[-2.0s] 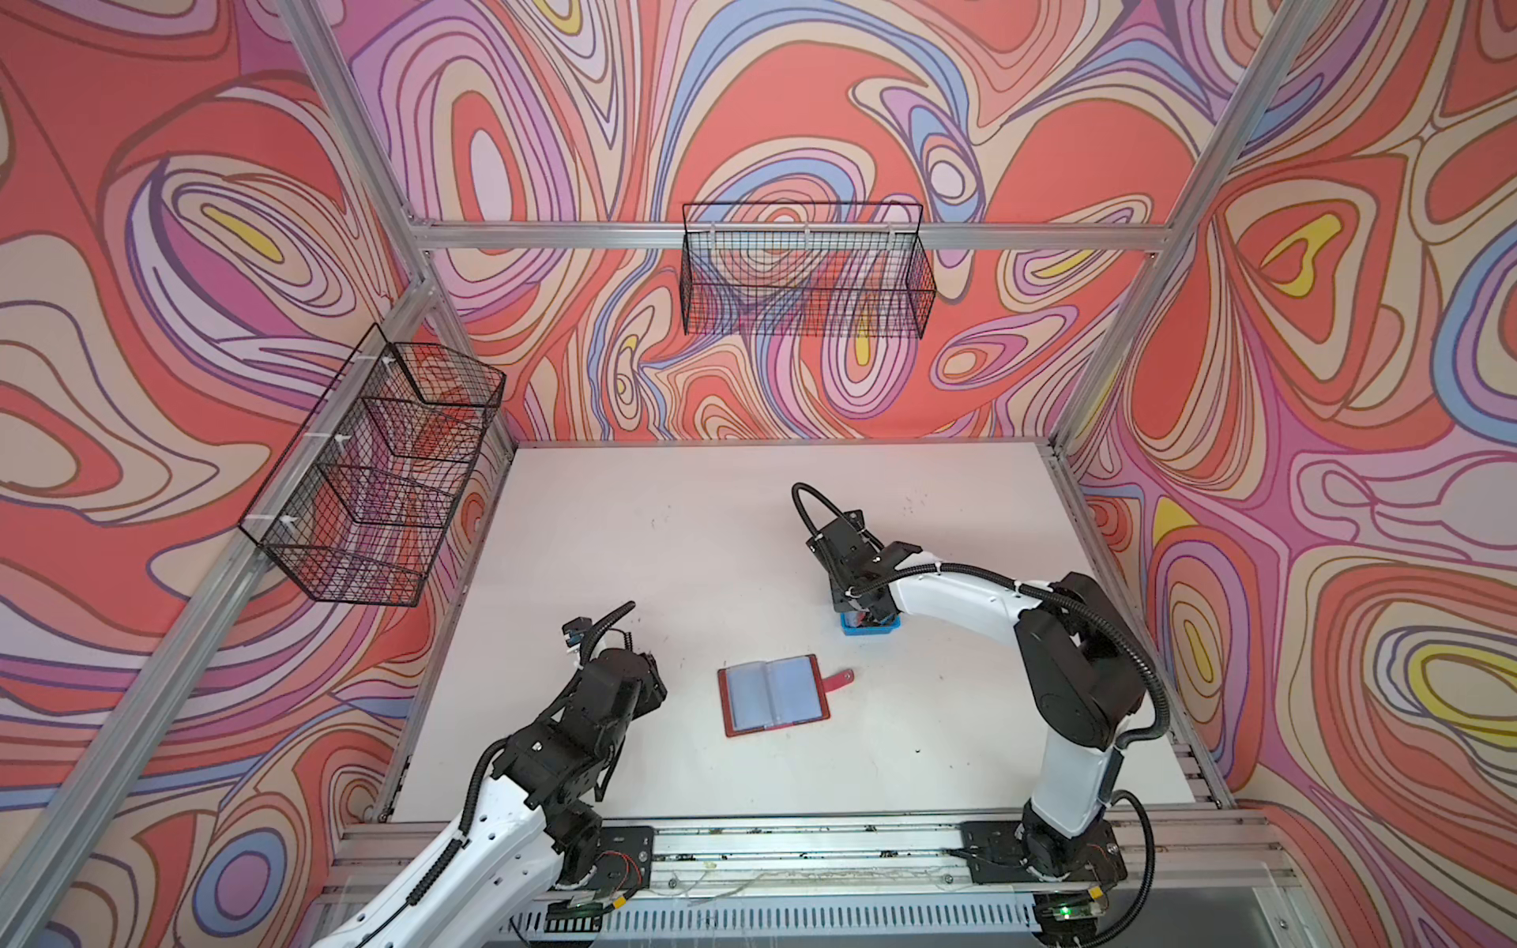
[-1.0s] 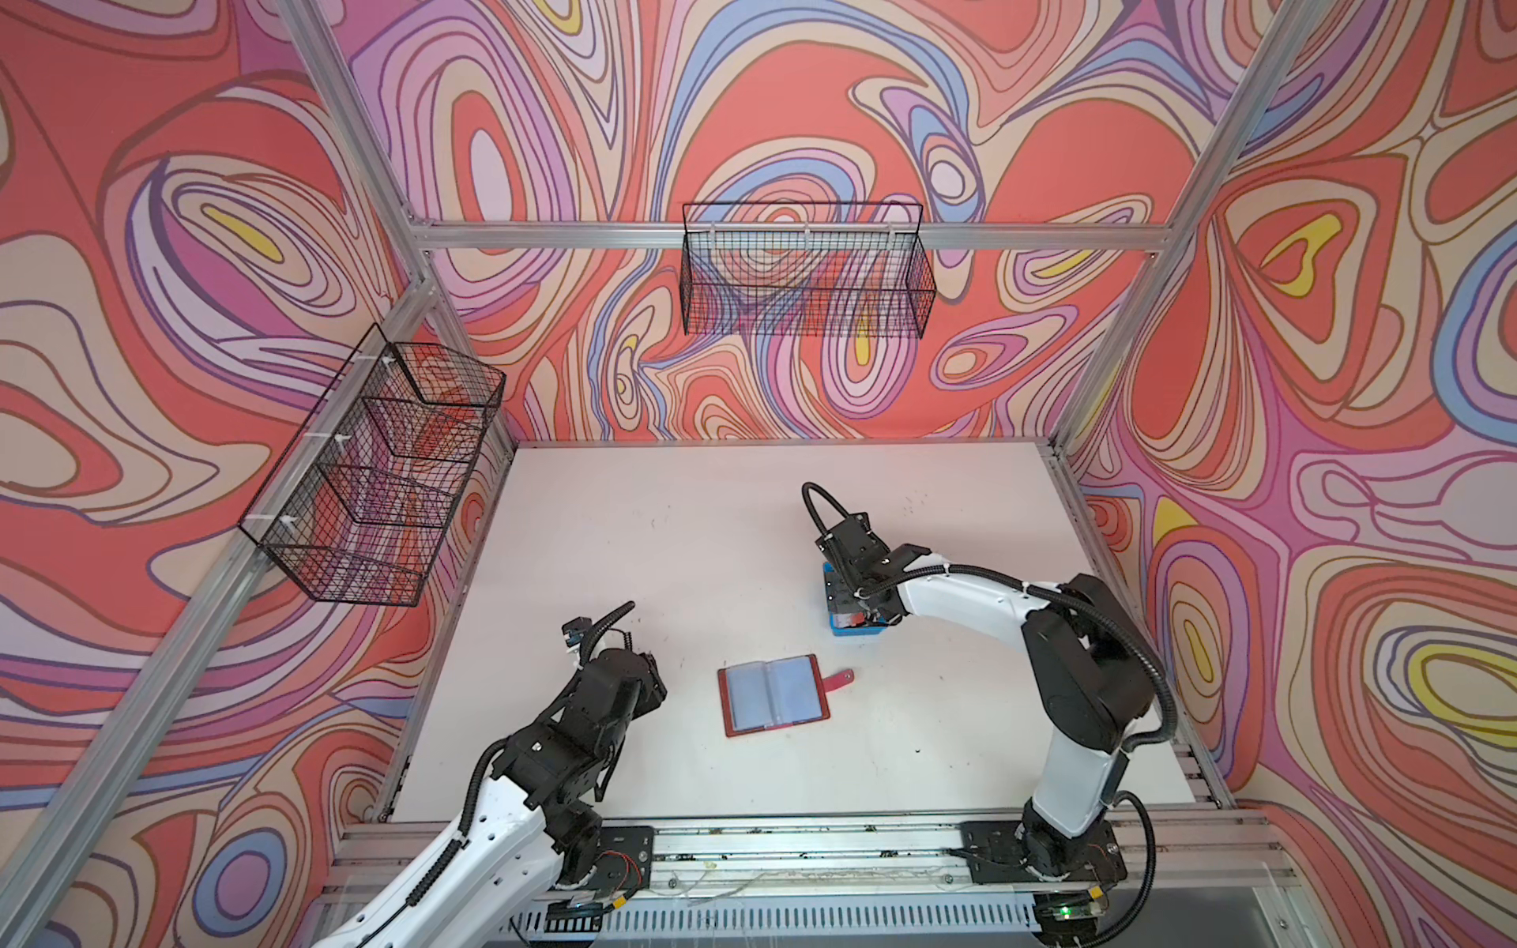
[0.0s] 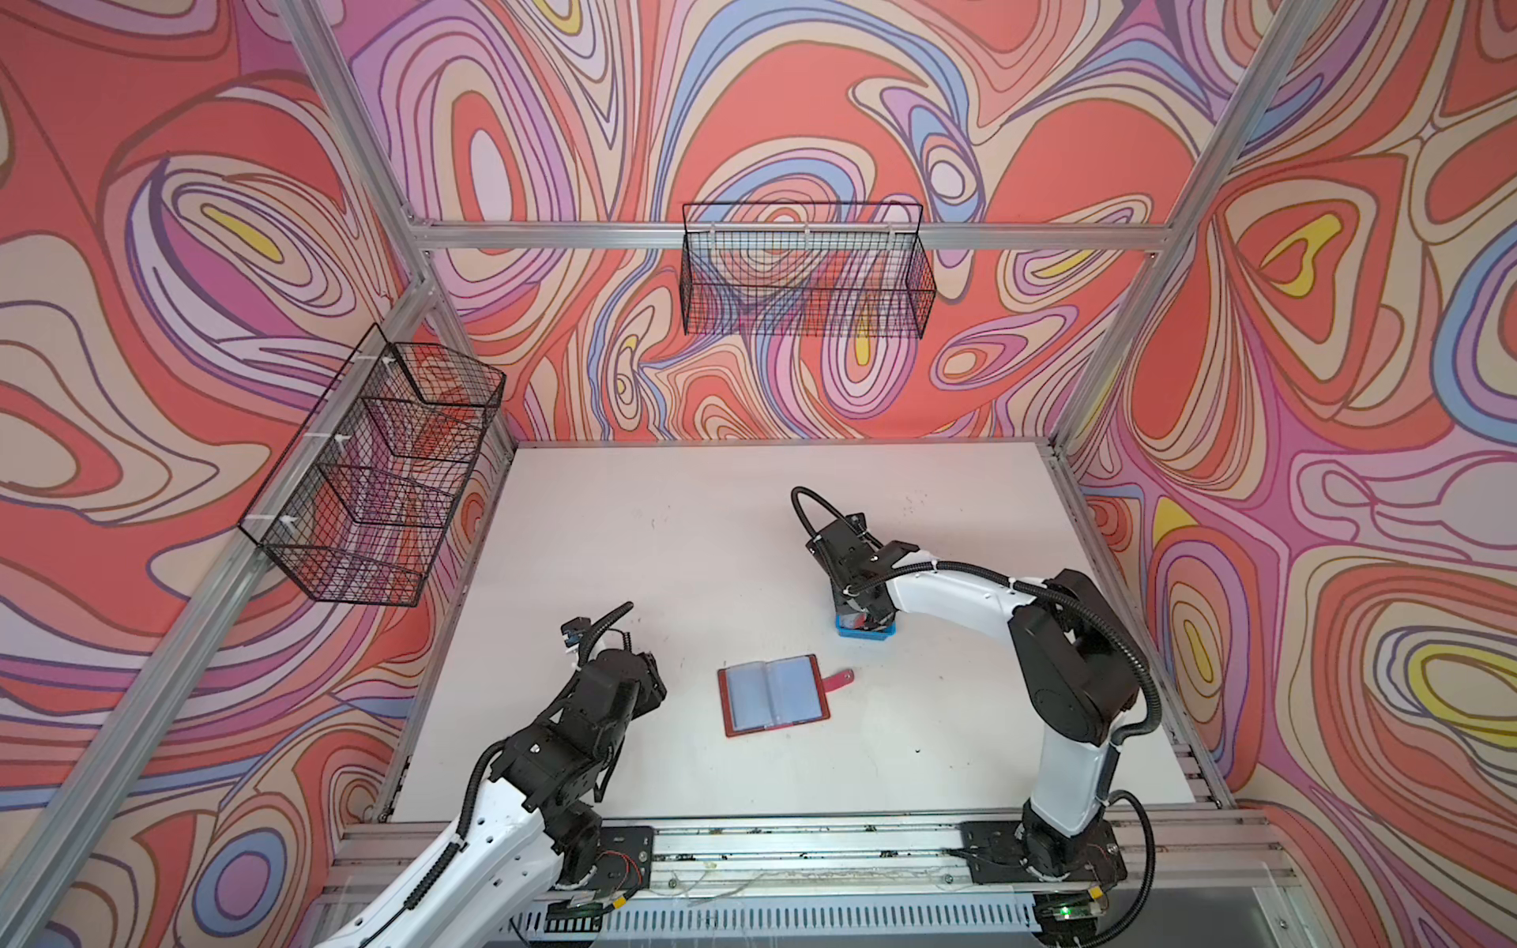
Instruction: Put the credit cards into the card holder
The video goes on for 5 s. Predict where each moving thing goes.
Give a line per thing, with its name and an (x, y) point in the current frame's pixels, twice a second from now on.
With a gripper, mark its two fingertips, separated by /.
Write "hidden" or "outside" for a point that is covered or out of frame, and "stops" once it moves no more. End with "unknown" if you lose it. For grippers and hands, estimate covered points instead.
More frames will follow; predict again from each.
blue card tray: (865, 602) (865, 602) (870, 602) (868, 602) (858, 606) (846, 610) (838, 612) stops
robot's right gripper: (851, 591)/(889, 585) (849, 594)/(892, 588) (854, 594)/(895, 587) (858, 590)/(892, 584) (839, 595)/(871, 590) (821, 606)/(852, 604) (812, 599)/(844, 601) (810, 600)/(841, 602) (818, 593)/(846, 595) (830, 592)/(843, 593) (834, 591)/(846, 592)

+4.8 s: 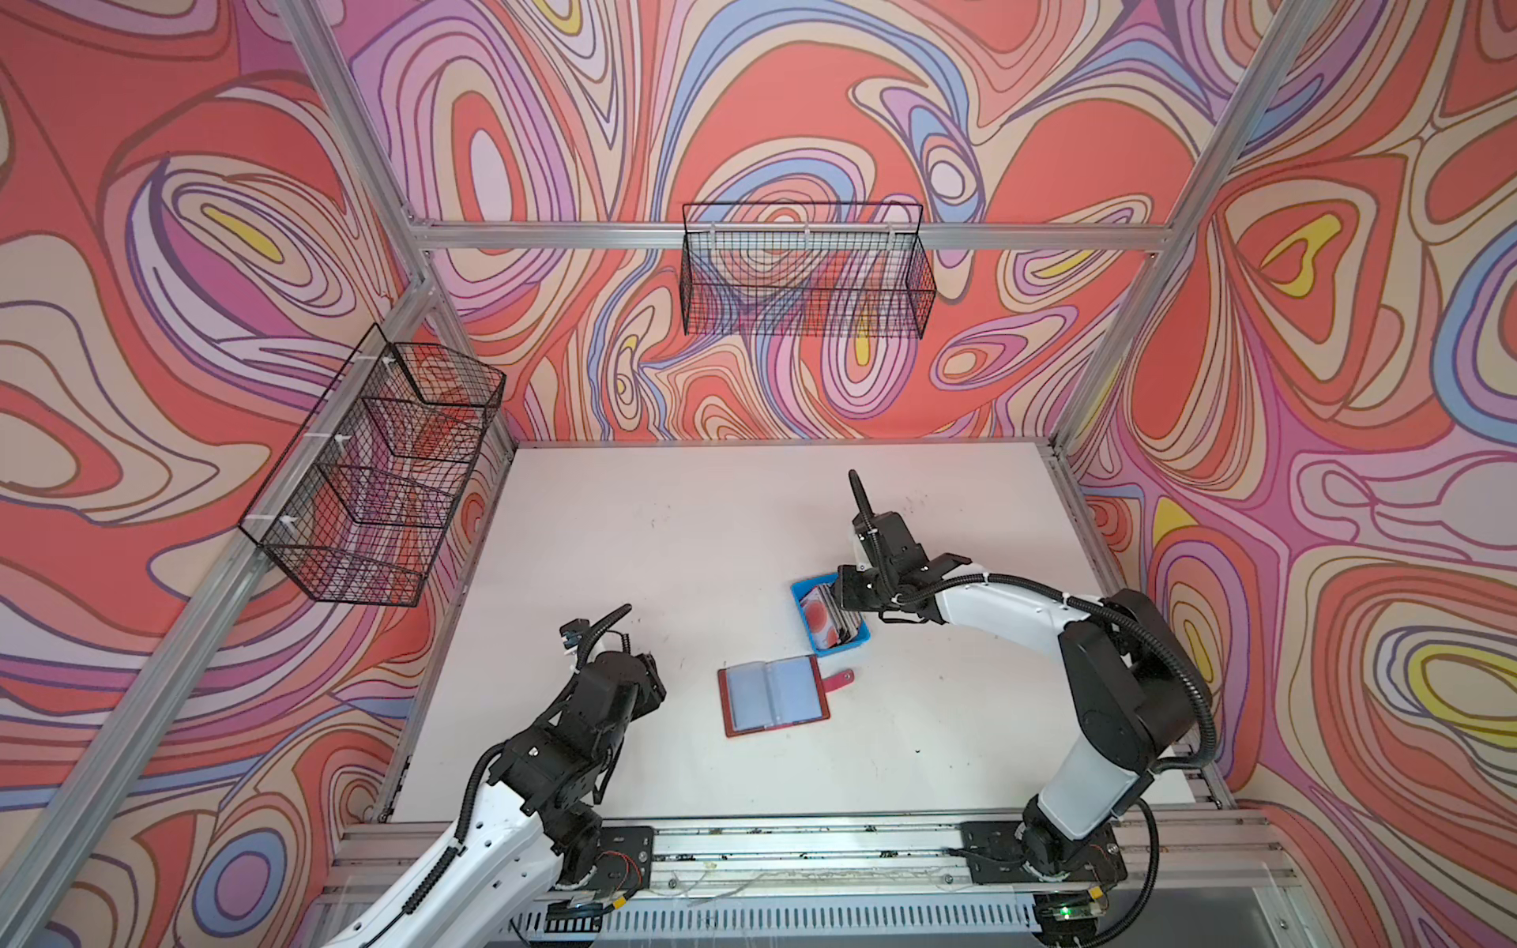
red and white credit card: (818, 616) (818, 616) (818, 616) (818, 616) (818, 616) (817, 616) (816, 616) (820, 612) (845, 591) (870, 570) (828, 624)
robot's left gripper: (616, 675)/(651, 658) (616, 676)/(652, 658) (616, 676)/(652, 658) (616, 676)/(652, 658) (616, 676)/(651, 658) (616, 676)/(651, 658) (616, 675)/(651, 658) (616, 675)/(651, 658) (616, 675)/(651, 658) (630, 685)/(666, 668) (653, 701)/(686, 682)
robot's right gripper: (832, 591)/(844, 592) (842, 592)/(848, 592) (845, 591)/(851, 592) (843, 592)/(854, 592) (836, 596)/(848, 597) (831, 599)/(844, 600) (828, 594)/(840, 595) (831, 590)/(840, 591) (840, 588)/(840, 588) (867, 574)/(867, 574) (828, 617)/(828, 617)

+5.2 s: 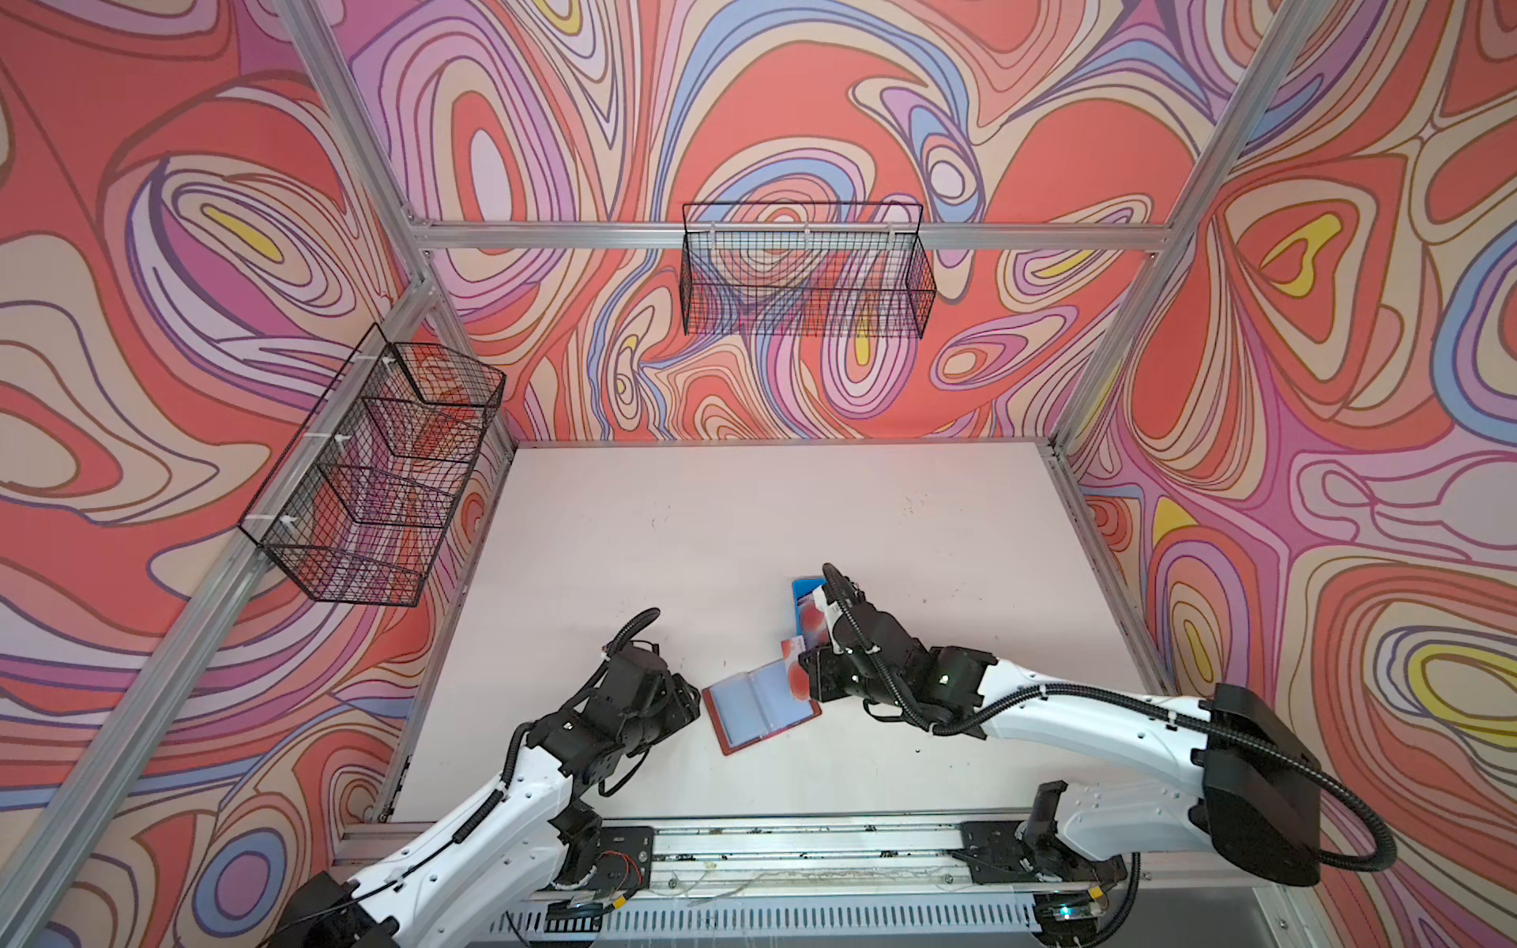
red and white credit card: (794, 666) (777, 671) (789, 675) (795, 687) (788, 692) (784, 696) (775, 702) (766, 702) stops
robot's left gripper: (666, 714)/(697, 694) (703, 701)/(731, 681) (727, 679)/(755, 661) (709, 693)/(740, 677) (726, 694)/(757, 681) (724, 702)/(755, 690) stops
robot's right gripper: (800, 658)/(800, 658) (778, 663)/(778, 663) (792, 669)/(792, 669) (804, 680)/(804, 680) (792, 682)/(792, 682) (792, 690)/(792, 690) (784, 694)/(784, 694) (773, 691)/(773, 691) (766, 685)/(777, 688) (787, 677)/(806, 680) (764, 689)/(780, 691)

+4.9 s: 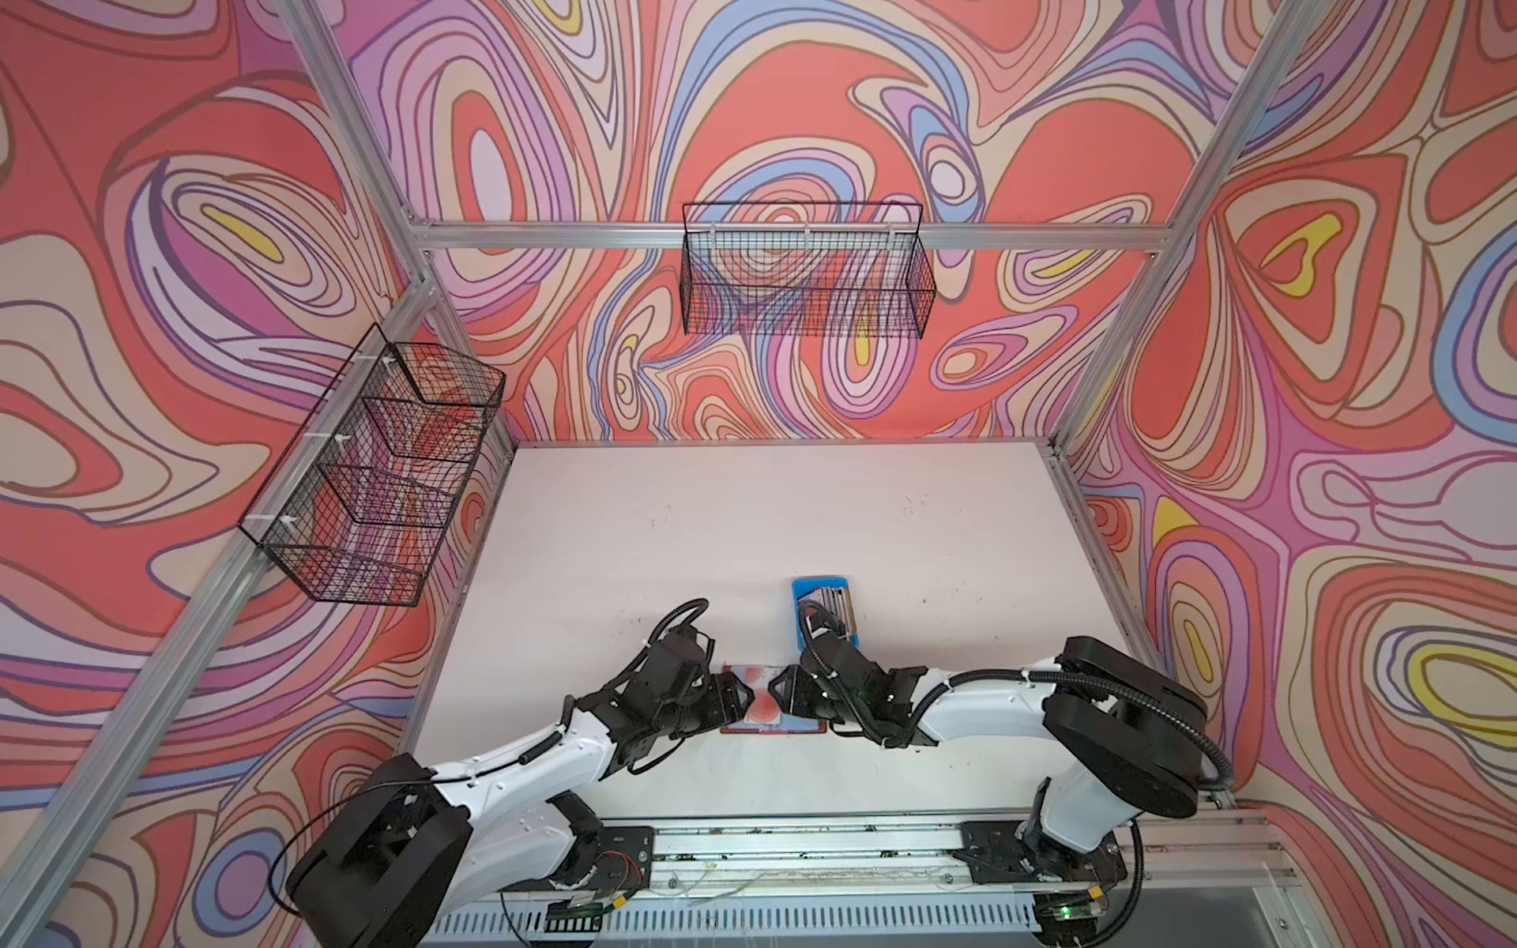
robot's left gripper: (720, 707)/(753, 696) (722, 707)/(754, 697) (721, 709)/(754, 698) (708, 701)/(742, 692) (690, 694)/(724, 686) (694, 704)/(727, 696) stops
robot's right gripper: (770, 688)/(787, 691) (752, 695)/(765, 696) (748, 698)/(757, 700) (749, 690)/(764, 694) (784, 699)/(805, 702) (783, 704)/(805, 706) (785, 703)/(806, 705) (787, 703)/(808, 705) (772, 704)/(794, 706) (753, 702)/(776, 705) (774, 690)/(799, 694)

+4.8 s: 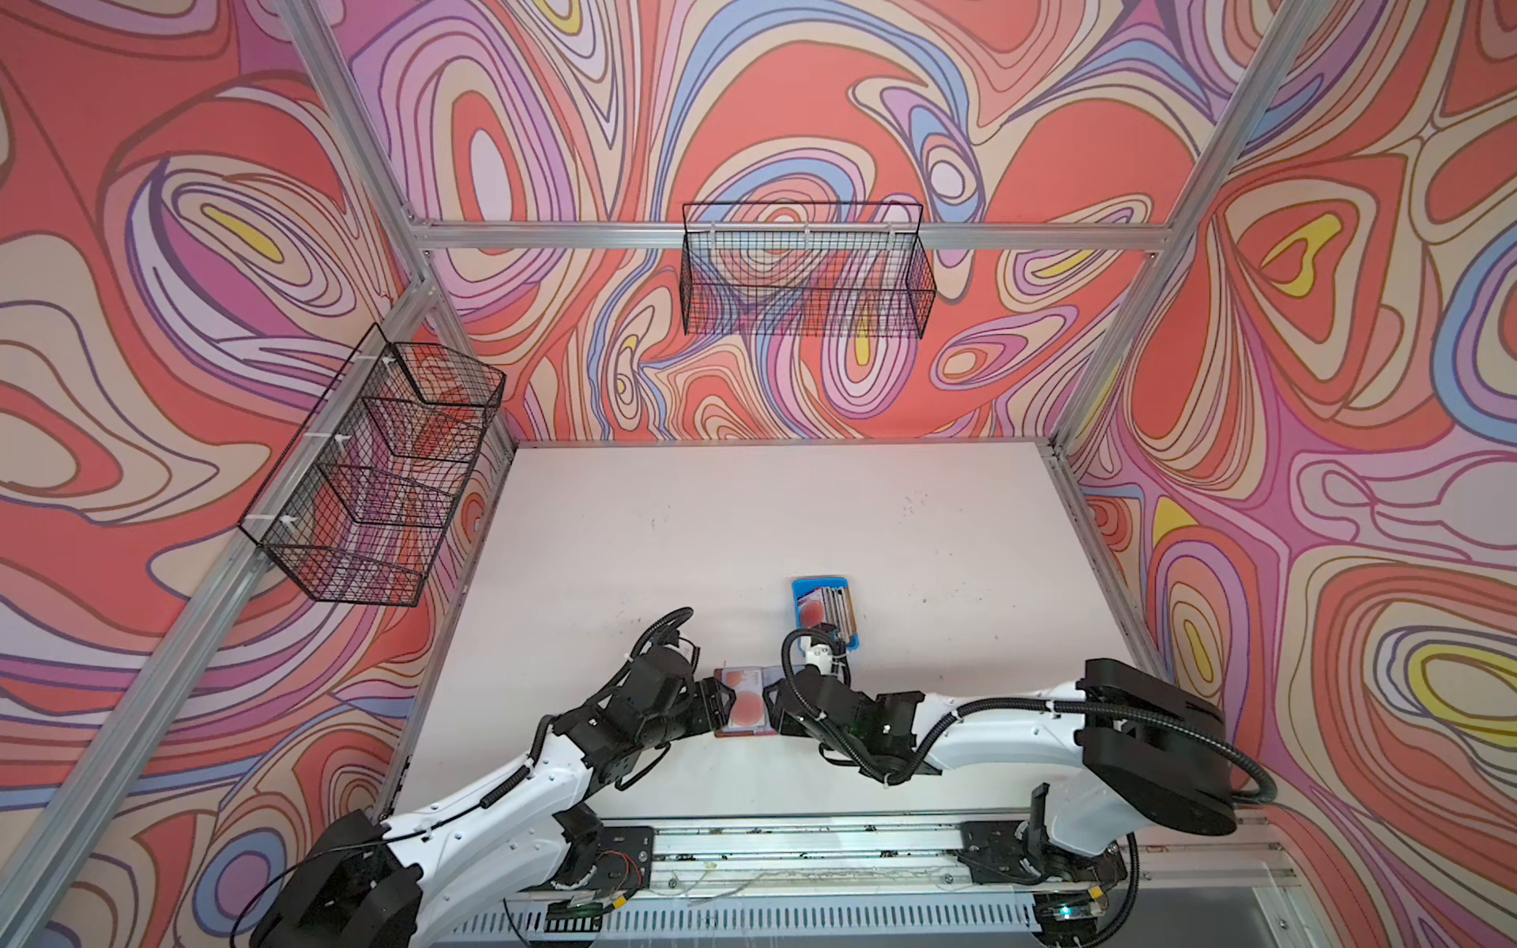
robot's left gripper: (701, 704)/(734, 696) (703, 706)/(736, 698) (705, 707)/(738, 699) (705, 707)/(738, 699) (705, 707)/(738, 699) (705, 707)/(738, 699) (706, 707)/(739, 699) (707, 708)/(740, 700) (692, 698)/(726, 687) (656, 685)/(693, 671) (650, 684)/(688, 669)
robot's right gripper: (765, 692)/(789, 695) (780, 701)/(805, 704) (782, 699)/(807, 703) (784, 700)/(809, 703) (781, 702)/(805, 705) (777, 700)/(801, 702) (774, 700)/(797, 703) (751, 694)/(773, 698) (738, 695)/(758, 699) (732, 696)/(752, 699) (721, 689)/(740, 691)

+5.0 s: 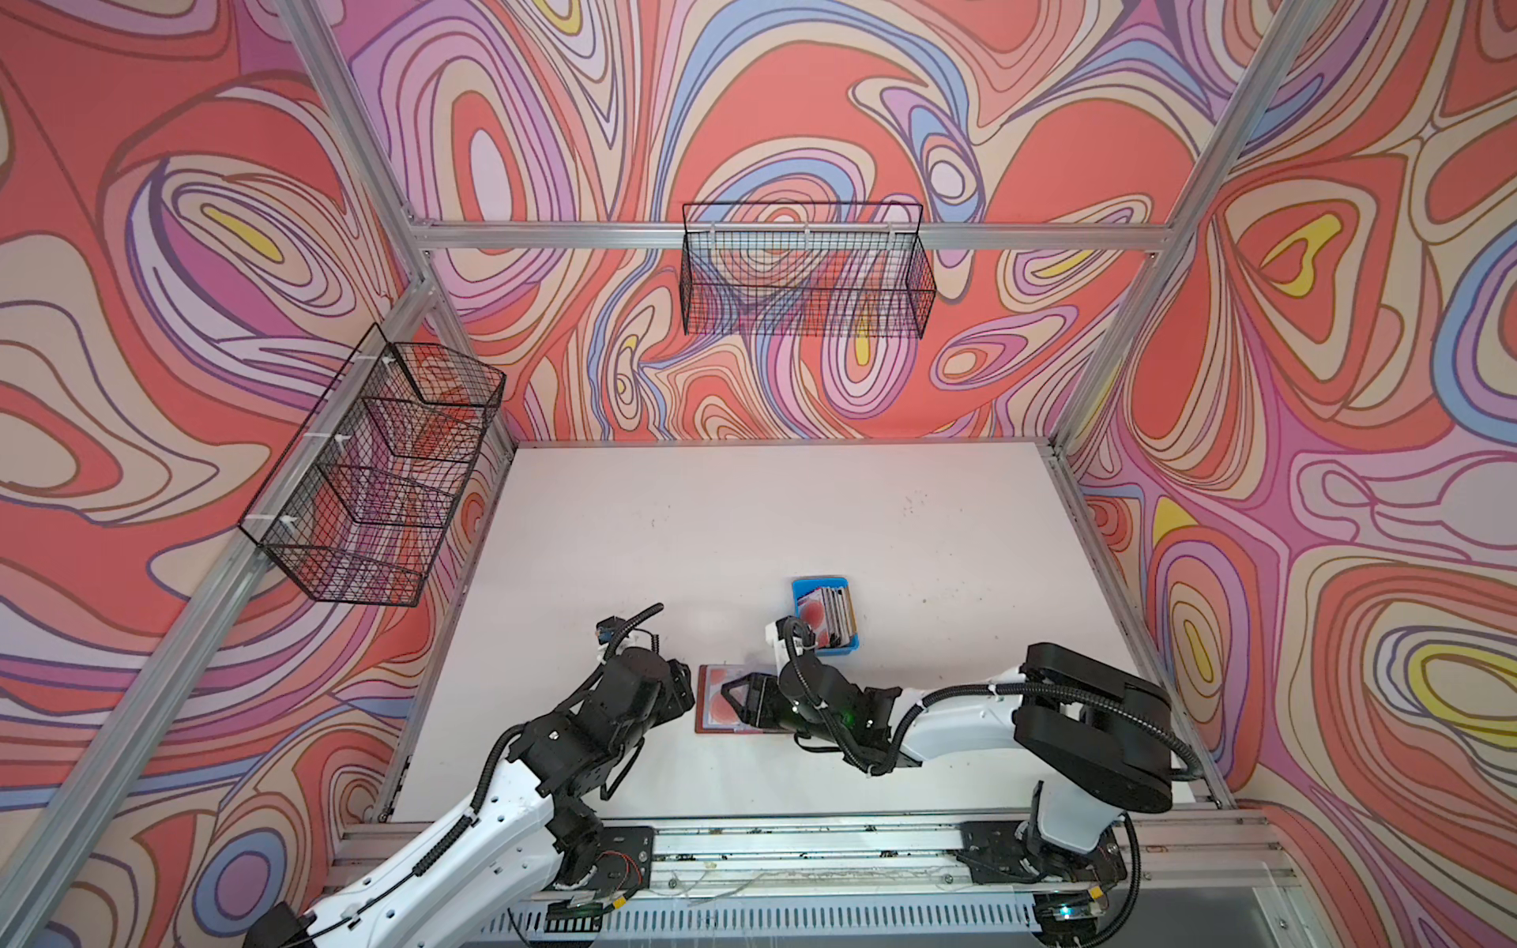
yellow credit card: hidden hidden hidden hidden (844, 616) (844, 616) (844, 616) (844, 616) (851, 592) (846, 574) (775, 668)
robot's right gripper: (723, 689)/(742, 692) (707, 698)/(726, 700) (714, 675)/(737, 676) (718, 694)/(739, 695) (817, 562)/(848, 569) (839, 595)/(858, 595) (846, 603)/(854, 603) (849, 602)/(849, 602) (856, 585)/(856, 585) (851, 567)/(851, 567) (781, 659)/(781, 659)

